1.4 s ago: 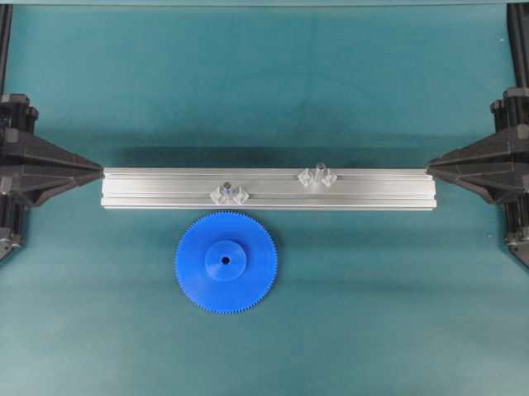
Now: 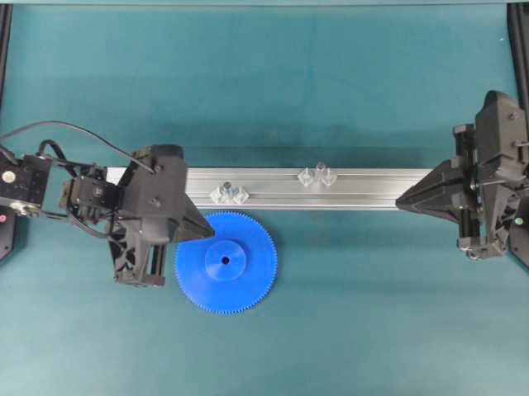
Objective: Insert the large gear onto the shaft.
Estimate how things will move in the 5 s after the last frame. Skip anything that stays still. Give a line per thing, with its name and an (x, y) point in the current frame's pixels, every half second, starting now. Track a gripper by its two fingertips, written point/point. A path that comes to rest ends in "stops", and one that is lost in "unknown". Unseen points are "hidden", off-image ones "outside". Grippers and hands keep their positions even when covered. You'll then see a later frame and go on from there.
robot's left gripper: (211, 232)/(211, 235) (222, 208)/(212, 264) (233, 220)/(217, 276) (237, 228)/(224, 281) (237, 230)/(228, 283) (240, 233)/(236, 285) (236, 231)/(232, 282) (231, 232)/(226, 283) (226, 234)/(221, 285) (225, 235)/(219, 286) (223, 235)/(216, 286)
robot's right gripper: (400, 203)/(400, 196) (403, 202)/(404, 195) (407, 196)/(407, 189) (426, 192)/(426, 186) (431, 193)/(431, 187) (441, 203)/(441, 197) (448, 214)/(447, 207) (448, 219)/(447, 213) (452, 217)/(451, 211) stops

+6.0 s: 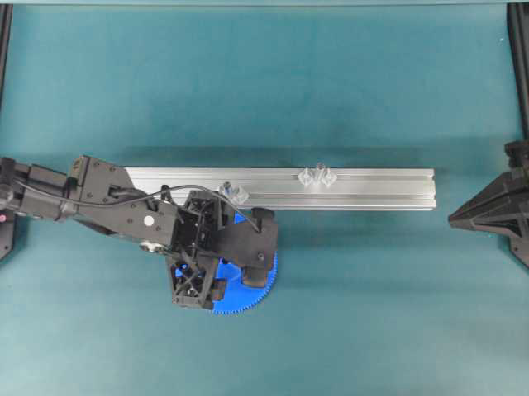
large blue gear: (226, 262) (226, 262) (226, 262) (226, 262) (226, 262) (228, 264) (235, 266) (257, 254) (292, 200) (318, 170) (326, 169)
robot's left gripper: (218, 235)/(210, 285) (221, 236)/(212, 288) (218, 239)/(209, 291) (222, 240)/(213, 291) (223, 243)/(215, 287) (227, 244)/(219, 288) (239, 243)/(231, 289) (264, 229)/(250, 277) (299, 178)/(282, 226) (335, 148)/(316, 193) (342, 143)/(324, 187)

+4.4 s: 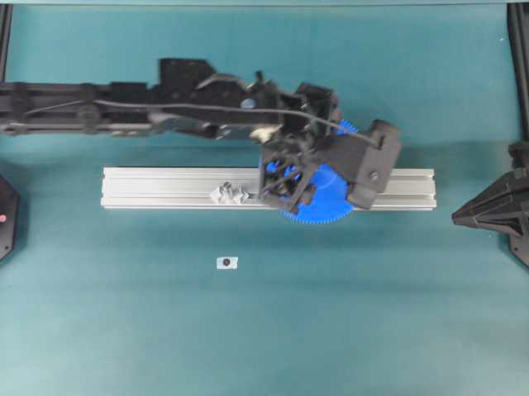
robot's left gripper: (330, 148)/(313, 193) (342, 149)/(324, 192) (336, 136)/(319, 179) (313, 134)/(297, 177) (333, 131)/(317, 175) (340, 132)/(323, 176) (343, 131)/(327, 175) (337, 127)/(320, 174) (338, 128)/(321, 175) (338, 127)/(321, 174) (339, 124)/(322, 172)

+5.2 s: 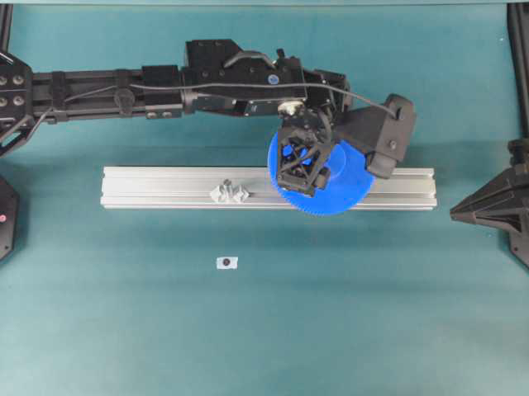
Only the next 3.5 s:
robot's left gripper: (340, 123)/(323, 172) (343, 114)/(328, 165) (329, 132)/(316, 182) (341, 122)/(327, 173) (344, 120)/(330, 171) (344, 132)/(333, 182) (333, 114)/(323, 168) (287, 129)/(280, 187)

